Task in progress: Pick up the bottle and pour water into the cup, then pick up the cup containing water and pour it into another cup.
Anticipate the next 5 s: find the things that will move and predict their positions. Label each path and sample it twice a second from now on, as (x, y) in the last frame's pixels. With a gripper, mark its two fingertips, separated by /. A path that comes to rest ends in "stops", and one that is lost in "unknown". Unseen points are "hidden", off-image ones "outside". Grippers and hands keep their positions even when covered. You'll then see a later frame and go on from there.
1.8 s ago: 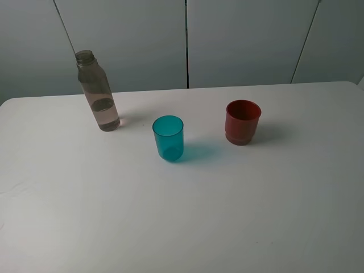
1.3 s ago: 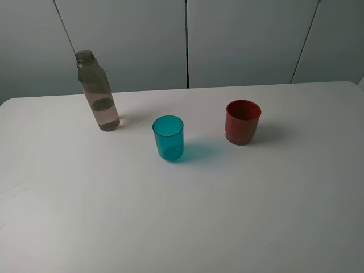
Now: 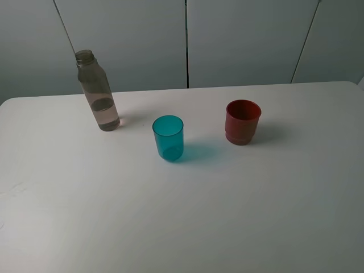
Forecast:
black robot gripper: outside outside (26, 120)/(0, 115) (37, 127)/(1, 120) (45, 129)/(3, 122) (69, 130)/(32, 125) (81, 118)/(48, 113) (84, 118)/(52, 111) (94, 115)/(65, 106) (97, 108)/(68, 99) (100, 99)/(72, 91)

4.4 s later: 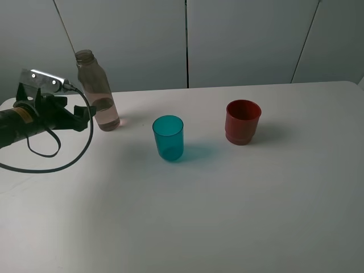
smoky transparent bottle: (97, 92) (97, 92) (97, 92) (98, 92) (98, 92) (98, 92) (98, 92) (100, 90) (102, 90) stops
black robot gripper: (96, 110)/(67, 101) (99, 100)/(71, 93) (104, 96)/(77, 89) (110, 98)/(84, 90) (115, 97)/(90, 89) (118, 91)/(93, 83) (120, 92)/(96, 84) (123, 92)/(101, 83) (123, 92)/(105, 82) (122, 92)/(108, 83) (124, 91)/(109, 82)

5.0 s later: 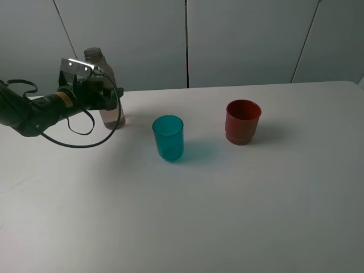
smoky transparent bottle: (105, 90) (107, 78) (127, 69) (134, 66) (141, 68) (144, 74) (145, 79) stops
black robot gripper: (123, 92)/(109, 83) (127, 82)/(112, 70) (145, 78)/(132, 63) (150, 81)/(138, 60) (154, 87)/(144, 60) (156, 94)/(152, 64) (154, 98)/(157, 68) (151, 99)/(158, 70) (150, 98)/(158, 69) (151, 95)/(160, 68) (150, 94)/(162, 68)

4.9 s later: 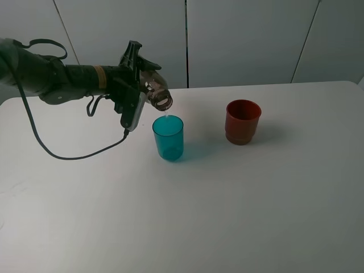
smoky transparent bottle: (146, 81) (146, 80) (146, 81) (144, 80) (143, 80) (142, 79) (142, 78) (144, 77) (146, 76) (146, 76) (149, 74)
black robot gripper: (150, 94)/(162, 68) (150, 93)/(163, 67) (150, 93)/(162, 68) (149, 91)/(160, 68) (148, 89)/(158, 68) (147, 88)/(158, 68) (147, 87)/(158, 68) (149, 87)/(160, 67) (151, 86)/(163, 66) (151, 86)/(164, 66) (154, 85)/(167, 64)

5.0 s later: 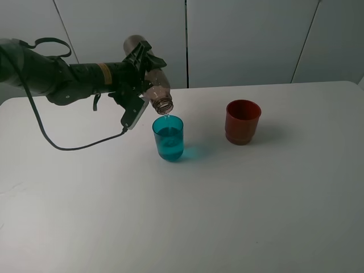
smoky transparent bottle: (149, 74) (151, 71) (152, 70) (154, 68) (155, 68) (154, 68) (145, 68) (135, 68) (122, 68) (118, 74) (118, 81)
black robot gripper: (154, 85)/(167, 64) (155, 83)/(169, 62) (157, 81)/(170, 61) (158, 80)/(172, 61) (161, 80)/(175, 60) (161, 80)/(172, 59) (156, 80)/(157, 61) (151, 79)/(143, 62) (141, 78)/(126, 61) (137, 81)/(121, 66) (137, 87)/(121, 74)

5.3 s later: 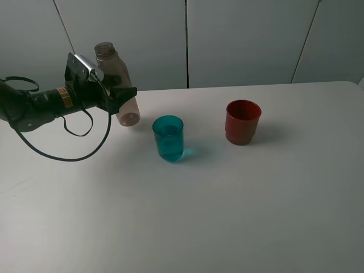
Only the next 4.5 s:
smoky transparent bottle: (118, 85) (118, 87) (119, 90) (121, 91) (124, 91) stops
black robot gripper: (137, 90)/(121, 78) (137, 92)/(121, 80) (138, 93)/(121, 82) (138, 95)/(121, 83) (139, 96)/(121, 83) (135, 103)/(116, 89) (127, 114)/(108, 99) (119, 127)/(100, 112) (122, 146)/(109, 125) (120, 154)/(110, 129)

